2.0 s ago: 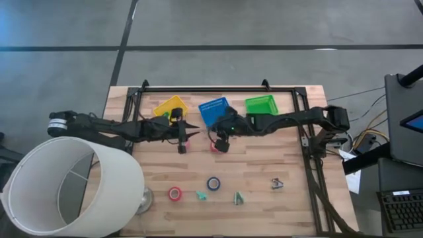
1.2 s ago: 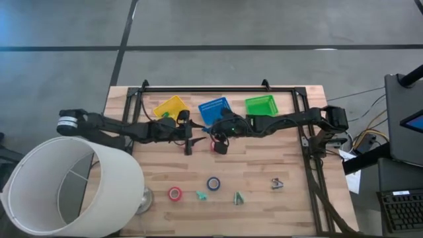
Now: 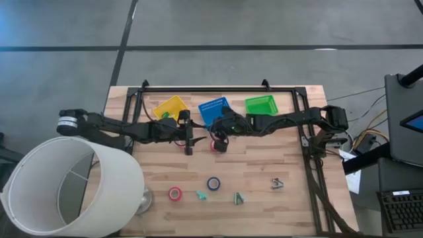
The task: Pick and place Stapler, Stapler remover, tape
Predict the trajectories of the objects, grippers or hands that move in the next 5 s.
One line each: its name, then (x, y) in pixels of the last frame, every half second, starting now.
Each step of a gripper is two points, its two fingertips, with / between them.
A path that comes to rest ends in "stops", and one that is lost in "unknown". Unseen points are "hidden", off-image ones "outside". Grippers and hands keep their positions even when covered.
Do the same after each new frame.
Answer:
small blue stapler: (208, 129) (208, 130) (208, 131) (207, 131) (206, 131) (204, 129) (200, 125) (196, 120) hidden hidden hidden
robot's left gripper: (205, 125)/(206, 134) (205, 124)/(207, 133) (205, 125)/(206, 134) (205, 125)/(206, 134) (206, 128)/(206, 131) (205, 128)/(206, 132) (205, 128)/(205, 131) (194, 117)/(195, 119) (176, 106)/(178, 108) (166, 102)/(169, 104) (164, 104)/(166, 106)
robot's right gripper: (209, 132)/(209, 130) (210, 131)/(210, 129) (209, 133)/(209, 131) (206, 132)/(206, 130) (207, 132)/(207, 130) (207, 133)/(208, 130) (211, 139)/(211, 133) (211, 140)/(212, 133) (217, 143)/(218, 136) stops

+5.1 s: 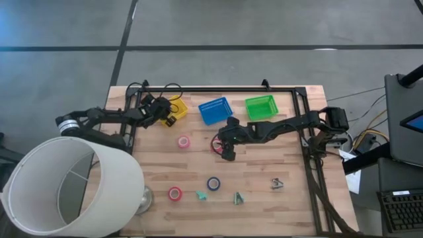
robot's left gripper: (164, 104)/(167, 106) (164, 102)/(169, 106) (177, 99)/(181, 103) (193, 118)/(195, 122) (198, 145)/(198, 150) (195, 171)/(192, 176) (198, 180)/(196, 185) (202, 189)/(199, 194) stops

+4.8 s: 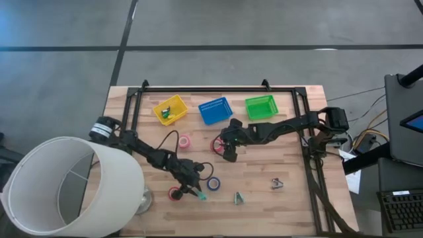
small teal stapler: (201, 196) (202, 195) (206, 186) (214, 158) (214, 123) (209, 112) (211, 115) stops
blue tape roll: (213, 184) (213, 184) (217, 179) (220, 174) stops
robot's left gripper: (201, 192)/(198, 197) (202, 192)/(199, 197) (204, 189)/(203, 190) (213, 168)/(212, 170) (215, 117)/(215, 119) (210, 107)/(211, 109) (213, 104)/(214, 106) (214, 119)/(215, 121) (215, 123)/(216, 125) stops
robot's right gripper: (220, 145)/(222, 138) (220, 145)/(222, 139) (226, 147)/(227, 141) (243, 145)/(245, 140) (242, 145)/(244, 140) (240, 145)/(242, 140) (240, 147)/(242, 142) (247, 161)/(248, 156) (265, 182)/(267, 177) (281, 191)/(282, 184) (282, 187)/(284, 180)

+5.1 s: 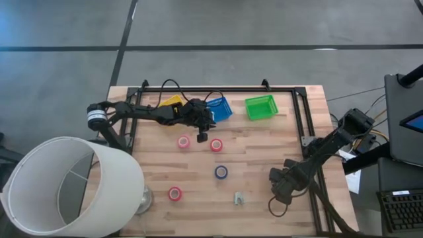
dark metal staple remover: hidden hidden hidden (264, 176) (260, 172) (257, 167) (256, 163) (247, 145) (237, 124) hidden hidden
robot's left gripper: (215, 123)/(215, 126) (215, 123)/(215, 126) (215, 123)/(215, 126) (215, 123)/(215, 126) (215, 123)/(215, 126) (215, 123)/(215, 126) (215, 123)/(215, 126) (217, 130)/(217, 133) (207, 132)/(207, 135) (202, 135)/(202, 137) (201, 136)/(201, 138)
robot's right gripper: (281, 188)/(283, 181) (282, 185)/(284, 178) (280, 183)/(281, 176) (274, 180)/(274, 174) (264, 176)/(266, 170) (260, 171)/(264, 166) (259, 168)/(261, 165) (250, 150)/(252, 148) (231, 116)/(234, 114) (216, 112)/(218, 110) (216, 116)/(219, 113)

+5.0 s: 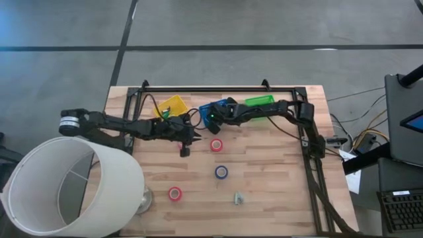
robot's right gripper: (216, 116)/(219, 113) (215, 118)/(219, 113) (222, 131)/(225, 126) (240, 178)/(240, 171) (238, 198)/(241, 193) (241, 198)/(244, 193) (239, 199)/(242, 194) (240, 202)/(243, 197) (239, 197)/(241, 194) (229, 179)/(230, 178) (222, 132)/(223, 131)

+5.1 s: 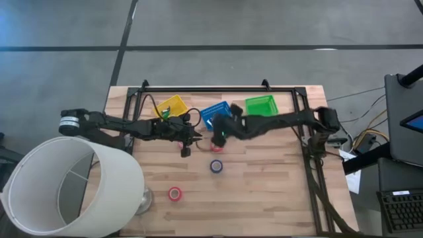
robot's right gripper: (218, 123)/(219, 121) (223, 114)/(224, 113) (220, 115)/(223, 111) (213, 131)/(216, 127) (214, 144)/(218, 140) (216, 142)/(220, 139) (217, 146)/(220, 143) (218, 145)/(221, 143) (230, 132)/(231, 131) (256, 106)/(257, 105) (260, 103)/(263, 102)

